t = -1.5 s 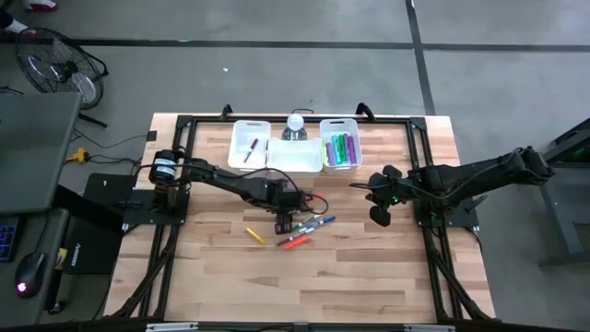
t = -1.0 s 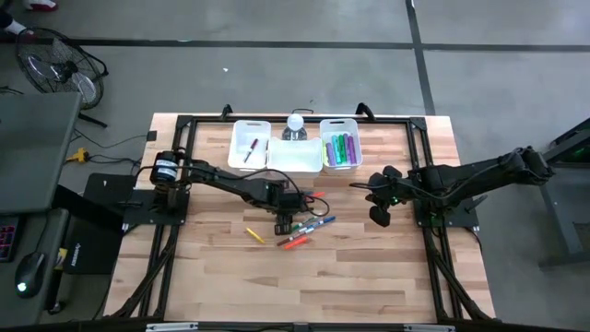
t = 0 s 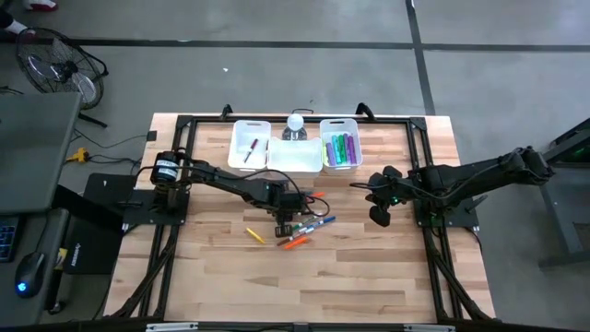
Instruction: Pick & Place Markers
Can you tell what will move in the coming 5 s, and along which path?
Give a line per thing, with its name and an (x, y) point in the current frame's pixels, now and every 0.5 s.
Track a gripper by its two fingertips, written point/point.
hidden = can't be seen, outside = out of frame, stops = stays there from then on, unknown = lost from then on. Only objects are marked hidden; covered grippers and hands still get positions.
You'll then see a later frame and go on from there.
white marker with black cap: hidden hidden hidden hidden hidden (268, 130) hidden hidden hidden (265, 148) (263, 152)
white marker with maroon cap: (251, 150) (251, 150) (251, 150) (251, 150) hidden (251, 150) (250, 151) (249, 151) (245, 150) (238, 148) hidden
robot's left gripper: (286, 219)/(286, 220) (286, 217)/(286, 218) (286, 209)/(286, 210) (281, 197)/(282, 198) (267, 159)/(268, 160) (248, 140)/(249, 140) (248, 145)/(249, 145) (247, 147)/(249, 147) (247, 149)/(252, 151) (251, 156)/(256, 158) (249, 162)/(252, 166)

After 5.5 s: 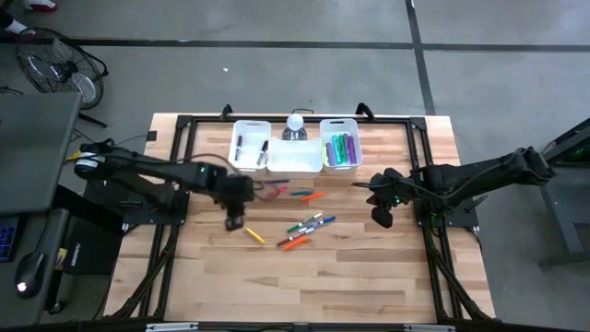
robot's left gripper: (243, 209)/(244, 215) (240, 228)/(238, 233) (247, 232)/(243, 237) (249, 226)/(245, 230) (256, 229)/(252, 232) (257, 230)/(252, 234) (256, 232)/(251, 235) (252, 236)/(248, 239) (251, 237)/(250, 238) (278, 225)/(277, 226) (303, 180)/(303, 182)

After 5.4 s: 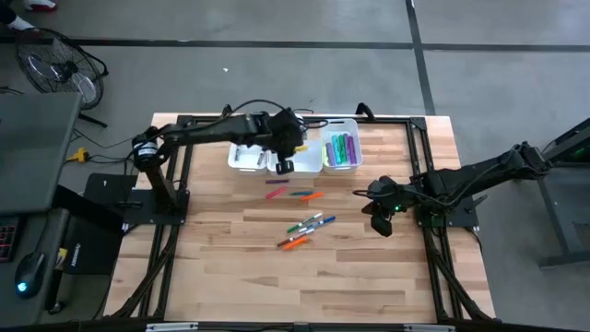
robot's left gripper: (295, 150)/(296, 152) (292, 156)/(292, 158) (289, 158)/(290, 162) (286, 160)/(287, 164) (275, 176)/(276, 179) (278, 178)/(282, 184) (270, 188)/(275, 197) (271, 189)/(276, 199) (273, 196)/(277, 205) (274, 197)/(276, 201) (274, 189)/(275, 190)

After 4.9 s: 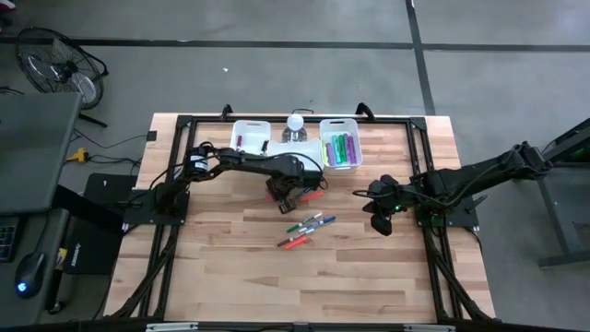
pink marker: (276, 193) (280, 188) (286, 185) hidden (288, 153) (288, 155) hidden hidden hidden (301, 154) (301, 154)
robot's left gripper: (274, 191)/(274, 192) (277, 187)/(277, 189) (285, 185)/(286, 187) (287, 167)/(288, 169) (286, 154)/(286, 156) (288, 156)/(289, 159) (288, 155)/(290, 160) (286, 166)/(287, 172) (287, 192)/(287, 193) (273, 191)/(273, 191) (273, 188)/(273, 193)

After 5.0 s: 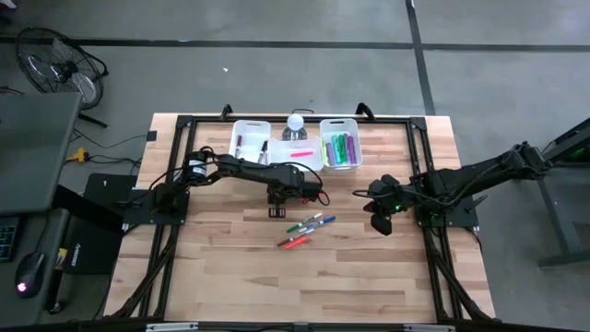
robot's left gripper: (273, 188)/(273, 193) (277, 179)/(276, 189) (277, 175)/(277, 184) (280, 178)/(279, 187) (278, 172)/(278, 181) (275, 172)/(276, 181) (276, 176)/(277, 186) stops

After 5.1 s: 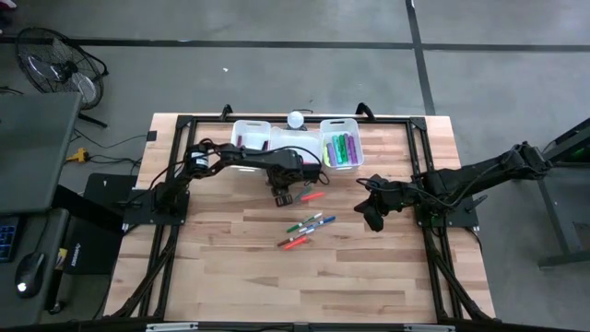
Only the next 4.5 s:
robot's left gripper: (274, 181)/(276, 189) (276, 196)/(277, 205) (279, 202)/(281, 210) (282, 206)/(286, 213) (279, 209)/(285, 215) (282, 214)/(283, 216) (279, 212)/(280, 213) (289, 191)/(290, 192) (290, 159)/(291, 160) (285, 151)/(286, 153)
robot's right gripper: (355, 210)/(355, 210) (355, 210)/(355, 210) (354, 210)/(354, 210) (356, 217)/(356, 217) (362, 229)/(362, 229) (362, 229)/(362, 229) (359, 221)/(359, 221) (357, 217)/(357, 217) stops

